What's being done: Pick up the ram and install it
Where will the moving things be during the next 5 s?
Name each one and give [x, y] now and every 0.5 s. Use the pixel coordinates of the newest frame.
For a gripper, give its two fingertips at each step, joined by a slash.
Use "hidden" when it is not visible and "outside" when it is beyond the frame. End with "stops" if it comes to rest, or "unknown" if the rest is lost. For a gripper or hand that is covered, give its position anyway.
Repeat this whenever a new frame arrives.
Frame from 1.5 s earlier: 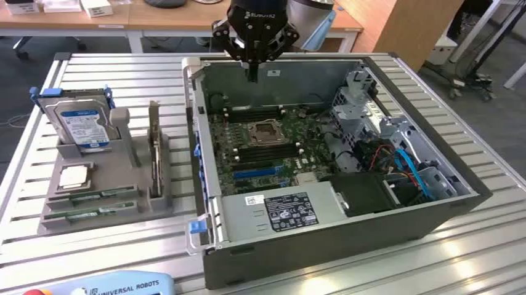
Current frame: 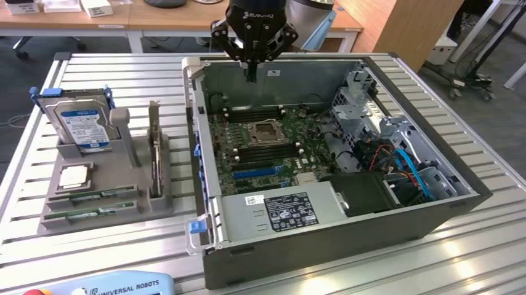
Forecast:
gripper: [251, 79]/[251, 79] [246, 79]/[246, 79] [239, 80]/[238, 80] [230, 80]/[230, 80] [223, 80]/[223, 80] [214, 81]/[214, 81] [206, 81]/[206, 81] [197, 82]/[197, 82] [188, 82]/[188, 82] [178, 83]/[178, 83] [168, 84]/[168, 84]

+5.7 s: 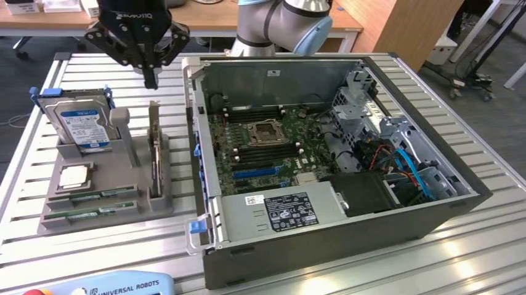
gripper: [154, 85]/[154, 85] [143, 86]/[143, 86] [132, 87]/[132, 87] [116, 88]/[116, 88] [104, 89]/[103, 89] [94, 90]/[94, 90] [84, 91]/[84, 91] [78, 92]/[78, 92] [78, 92]/[78, 92] [78, 94]/[77, 94] [76, 98]/[76, 98]

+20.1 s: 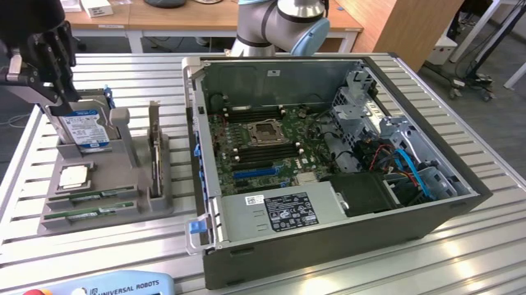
gripper: [70, 100]/[64, 112] [72, 104]/[66, 117] [73, 107]/[68, 120] [74, 109]/[69, 121] [75, 110]/[70, 123] [76, 113]/[71, 126] [77, 115]/[72, 128] [78, 118]/[73, 130] [79, 120]/[74, 132] [80, 122]/[76, 134] [81, 124]/[76, 136]

